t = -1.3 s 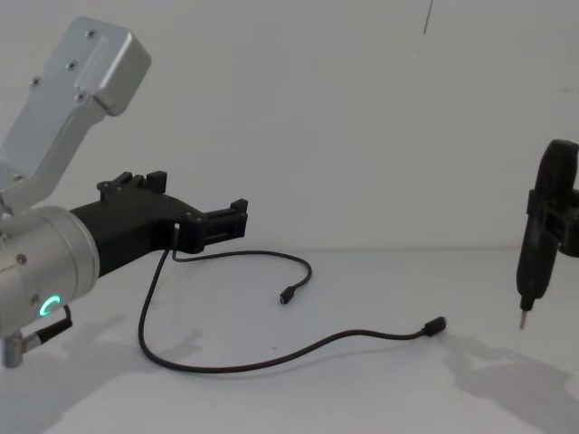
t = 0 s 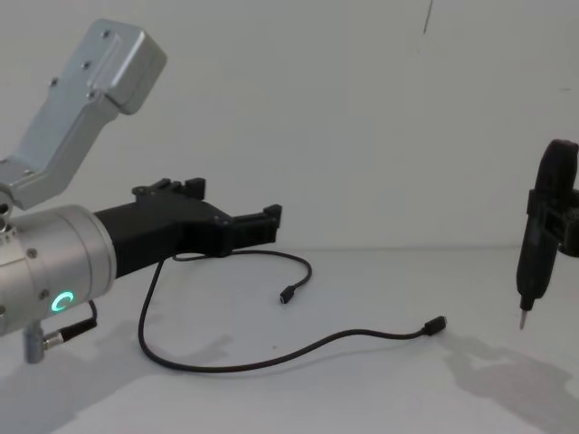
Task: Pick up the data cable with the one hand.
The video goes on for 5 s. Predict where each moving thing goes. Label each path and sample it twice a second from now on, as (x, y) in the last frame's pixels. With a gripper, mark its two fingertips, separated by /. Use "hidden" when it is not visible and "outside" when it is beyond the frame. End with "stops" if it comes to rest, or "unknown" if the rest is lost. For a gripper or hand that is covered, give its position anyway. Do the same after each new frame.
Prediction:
black data cable: (266, 318) (266, 318) (266, 318) (266, 318) (266, 318) (266, 318) (266, 318) (265, 314) (265, 309) (264, 306) (261, 307)
left gripper: (197, 188)/(274, 216) (241, 219)/(308, 245) (284, 251)/(342, 275) (305, 274)/(357, 298) (324, 290)/(375, 324) (342, 297)/(391, 342) (349, 308)/(388, 344) (355, 306)/(381, 332) (360, 304)/(374, 320) (363, 302)/(367, 309) (354, 298)/(358, 306)

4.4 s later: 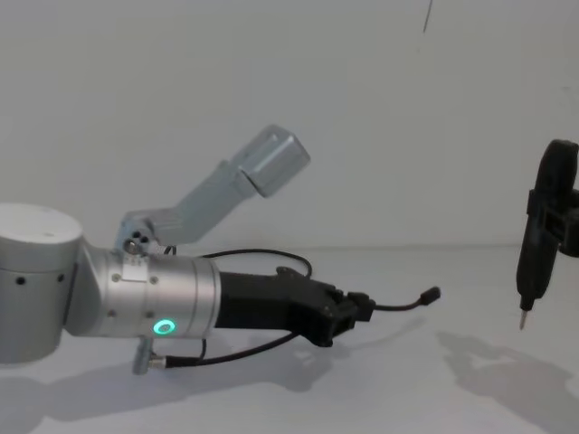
black voltage tester pen: (546, 223) (545, 222) (544, 220) (543, 219) (518, 184) (519, 169) (523, 159) (522, 156) (519, 161) (508, 167) (495, 170)
left gripper: (365, 303)/(368, 310) (356, 299)/(360, 307) (347, 294)/(351, 303) (338, 290)/(343, 299) stops
right gripper: (533, 203)/(549, 199) (532, 202)/(548, 197) (531, 200)/(547, 196) (530, 199)/(546, 194) (508, 164)/(524, 163) (512, 145)/(527, 148) (519, 132)/(532, 136) (519, 128)/(532, 133) (515, 135)/(528, 140) (503, 141)/(516, 146) (492, 144)/(504, 150)

